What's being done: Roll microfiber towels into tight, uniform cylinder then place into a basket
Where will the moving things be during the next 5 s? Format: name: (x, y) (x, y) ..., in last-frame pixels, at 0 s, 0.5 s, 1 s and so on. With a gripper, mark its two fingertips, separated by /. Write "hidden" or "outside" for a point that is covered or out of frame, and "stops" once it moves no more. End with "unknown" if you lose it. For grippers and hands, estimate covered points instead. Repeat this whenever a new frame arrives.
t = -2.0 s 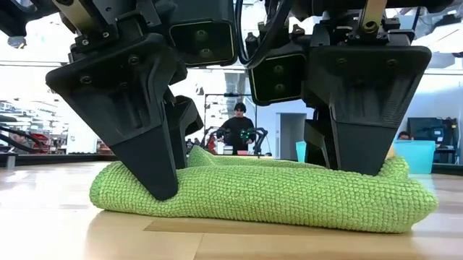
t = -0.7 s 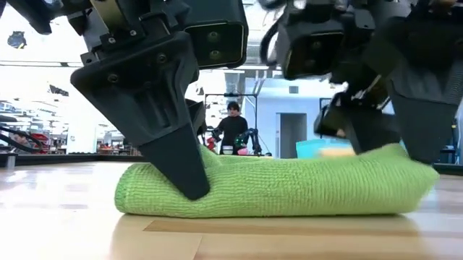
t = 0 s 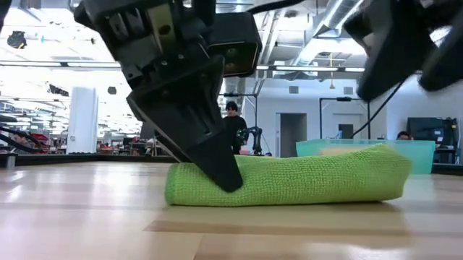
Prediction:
green microfiber towel: (288, 178) (285, 180) (284, 181) (280, 180) (278, 178) (279, 176) (280, 174) (283, 172) (290, 172) (298, 172) (305, 173)
robot's left gripper: (233, 199)/(236, 195) (235, 198)/(238, 194) (234, 198)/(237, 195) (231, 200)/(232, 196) (232, 198)/(232, 198) (231, 191)/(225, 193) (234, 132)/(227, 142) (231, 139)/(219, 152) (230, 160)/(214, 173) (237, 161)/(231, 171) (243, 166)/(238, 175)
robot's right gripper: (430, 81)/(359, 94) (374, 189)/(337, 168) (363, 204)/(334, 184) (340, 200)/(326, 188) (331, 196)/(327, 193) (335, 198)/(332, 196) (332, 178)/(331, 179) (326, 173)/(325, 176) (326, 173)/(325, 176) (338, 179)/(337, 181) (343, 180)/(341, 182)

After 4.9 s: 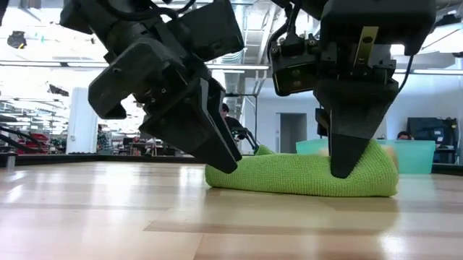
green microfiber towel: (304, 173) (308, 172) (309, 171) (310, 167) (310, 168) (311, 171) stops
robot's left gripper: (242, 160)/(237, 170) (240, 191)/(240, 203) (232, 200)/(240, 205) (233, 201)/(248, 199) (235, 200)/(253, 195) (239, 198)/(257, 194) (251, 188)/(267, 184) (265, 131)/(268, 133) (276, 158)/(278, 172) (269, 167)/(273, 186) (264, 168)/(267, 186)
robot's right gripper: (343, 180)/(341, 182) (346, 180)/(344, 183) (360, 177)/(357, 186) (360, 97)/(351, 107) (344, 140)/(339, 137) (352, 162)/(351, 161) (356, 180)/(356, 179) (353, 181)/(353, 180) (352, 182)/(352, 181) (354, 184)/(354, 183) (355, 186)/(355, 185)

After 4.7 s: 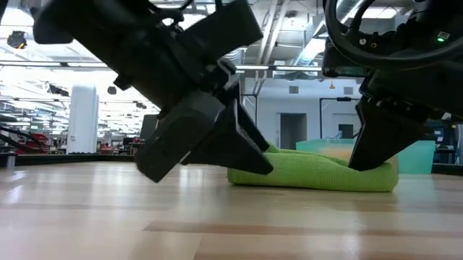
green microfiber towel: (313, 170) (314, 170) (316, 170) (320, 172) (327, 174) (327, 174) (317, 173) (307, 171) (287, 165) (272, 157) (278, 161)
robot's left gripper: (270, 146)/(274, 167) (266, 179)/(269, 193) (255, 200)/(256, 201) (253, 209)/(254, 209) (255, 205)/(257, 204) (255, 205)/(256, 204) (253, 203)/(254, 201) (246, 178)/(246, 176) (218, 158)/(217, 157) (201, 137)/(199, 137) (190, 113)/(184, 116)
robot's right gripper: (355, 185)/(355, 185) (359, 188)/(359, 188) (360, 191)/(358, 187) (373, 132)/(367, 132) (417, 133)/(390, 131) (414, 221)/(374, 192) (386, 215)/(382, 211) (384, 202)/(380, 201) (360, 191)/(357, 192) (345, 180)/(342, 182) (345, 171)/(343, 175)

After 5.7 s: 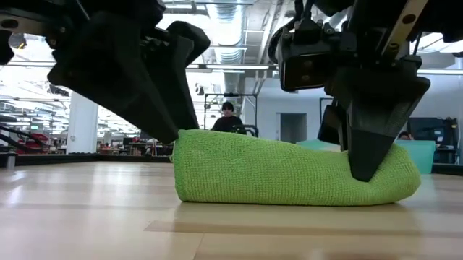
robot's left gripper: (193, 131)/(172, 139) (230, 42)/(206, 40) (233, 121)/(222, 122) (229, 144)/(226, 145) (224, 147)/(224, 147) (217, 153)/(217, 153) (217, 154)/(217, 154) (212, 197)/(212, 198) (204, 204)/(204, 205) (203, 205)/(203, 206) (207, 203)/(207, 204)
robot's right gripper: (364, 184)/(361, 187) (352, 179)/(350, 182) (351, 177)/(348, 180) (352, 175)/(349, 179) (353, 172)/(346, 182) (349, 170)/(342, 183) (347, 170)/(340, 183) (341, 168)/(336, 182) (350, 149)/(342, 173) (357, 103)/(338, 118) (432, 52)/(370, 76)

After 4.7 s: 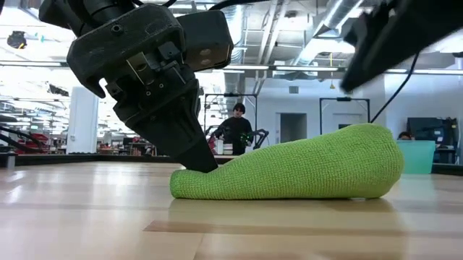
green microfiber towel: (292, 167) (292, 167) (292, 167) (289, 171) (286, 176) (284, 176) (261, 173) (253, 173) (254, 176) (254, 174) (254, 170)
robot's left gripper: (204, 205)/(203, 205) (208, 202)/(208, 204) (210, 200)/(211, 202) (212, 199)/(211, 201) (216, 196)/(216, 199) (221, 186)/(219, 189) (205, 114)/(200, 114) (204, 119)/(196, 120) (214, 183)/(208, 194) (210, 189)/(208, 197) (211, 191)/(212, 197)
robot's right gripper: (378, 79)/(347, 96) (417, 57)/(363, 80) (395, 62)/(349, 88) (373, 175)/(342, 168) (360, 183)/(340, 174) (353, 213)/(340, 201) (333, 205)/(333, 204) (317, 200)/(318, 201) (311, 195)/(314, 200) (327, 95)/(321, 110) (293, 99)/(290, 111)

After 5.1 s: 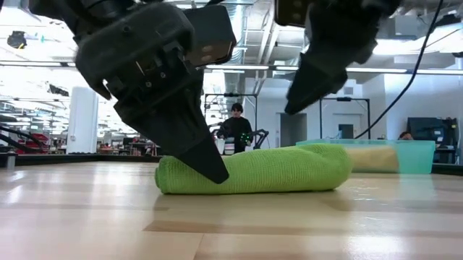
green microfiber towel: (254, 170) (254, 170) (258, 174) (258, 172) (282, 154) (302, 104) (320, 93) (338, 113) (348, 131) (348, 145) (349, 157)
robot's left gripper: (213, 188)/(216, 194) (214, 186)/(218, 193) (215, 186)/(215, 195) (180, 154)/(167, 158) (106, 102)/(70, 90) (69, 78)/outside (70, 104)/outside (71, 109)/outside (112, 123)/(50, 79) (133, 130)/(84, 91) (146, 132)/(106, 95)
robot's right gripper: (292, 103)/(289, 115) (273, 137)/(273, 146) (300, 205)/(297, 206) (300, 205)/(299, 206) (310, 174)/(309, 174) (319, 96)/(319, 97) (330, 79)/(330, 79) (348, 100)/(349, 100) (353, 133)/(353, 133) (350, 151)/(350, 151) (351, 152)/(352, 150)

